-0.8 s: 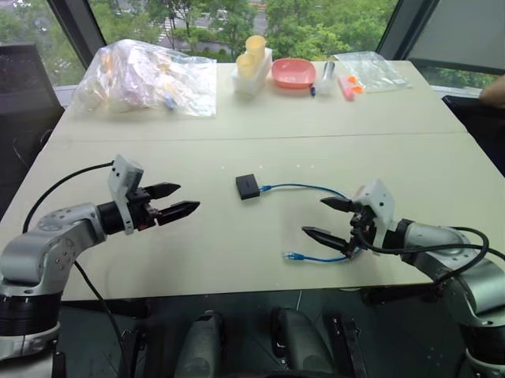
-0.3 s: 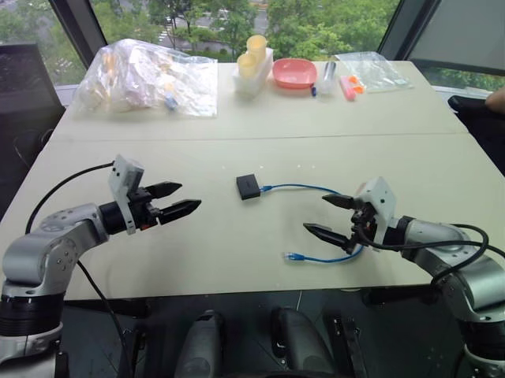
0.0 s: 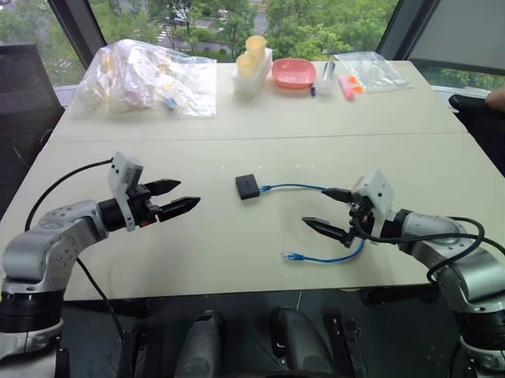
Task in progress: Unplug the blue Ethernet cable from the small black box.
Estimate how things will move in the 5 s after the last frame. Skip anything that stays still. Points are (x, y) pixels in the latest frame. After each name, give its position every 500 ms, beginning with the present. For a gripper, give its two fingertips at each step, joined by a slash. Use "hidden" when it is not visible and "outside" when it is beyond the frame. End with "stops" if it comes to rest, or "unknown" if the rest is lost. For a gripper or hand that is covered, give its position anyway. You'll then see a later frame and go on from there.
small black box: (248, 187) (248, 187) (244, 184) (244, 164) (243, 146) (240, 142) (237, 138) (235, 131) (239, 126) (244, 129) (244, 129)
blue Ethernet cable: (321, 223) (321, 223) (318, 224) (315, 216) (312, 208) (312, 207) (307, 204) (304, 197) (308, 193) (312, 195) (314, 194)
left gripper: (181, 182)/(200, 198) (187, 177)/(198, 200) (191, 180)/(201, 205) (194, 160)/(206, 175) (220, 137)/(227, 145) (235, 133)/(240, 139) (232, 131)/(237, 136) (229, 124)/(233, 128) (233, 119)/(236, 123) (238, 123)/(241, 126) (239, 123)/(241, 126)
right gripper: (321, 191)/(301, 219) (285, 174)/(273, 200) (263, 179)/(258, 192) (261, 168)/(260, 172) (261, 151)/(261, 155) (259, 148)/(259, 152) (277, 140)/(264, 162) (265, 139)/(258, 157) (260, 135)/(262, 144) (258, 132)/(259, 140) (254, 127)/(256, 136)

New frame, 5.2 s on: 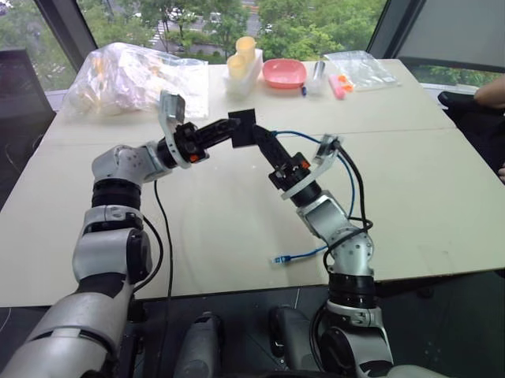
small black box: (243, 128) (249, 129) (246, 129) (245, 130) (243, 130) (240, 133) (242, 136) (242, 137) (243, 138) (234, 138) (264, 146)
blue Ethernet cable: (314, 194) (320, 194) (318, 193) (318, 193) (319, 192) (316, 193) (313, 193) (315, 193) (320, 194) (349, 207) (347, 236)
left gripper: (238, 121)/(241, 124) (243, 122)/(245, 125) (241, 120)/(243, 124) (240, 121)/(242, 123) (238, 122)/(240, 125) (235, 126)/(237, 128) (236, 128)/(239, 132) (237, 129)/(239, 132) (238, 130)/(240, 132) (230, 132)/(234, 137) (262, 140)/(268, 148)
right gripper: (254, 125)/(256, 134) (260, 121)/(261, 132) (262, 124)/(263, 134) (264, 127)/(266, 136) (262, 128)/(263, 138) (263, 133)/(264, 141) (256, 139)/(259, 145) (257, 138)/(259, 143) (260, 137)/(260, 142) (310, 146)/(309, 150) (332, 180)/(310, 182)

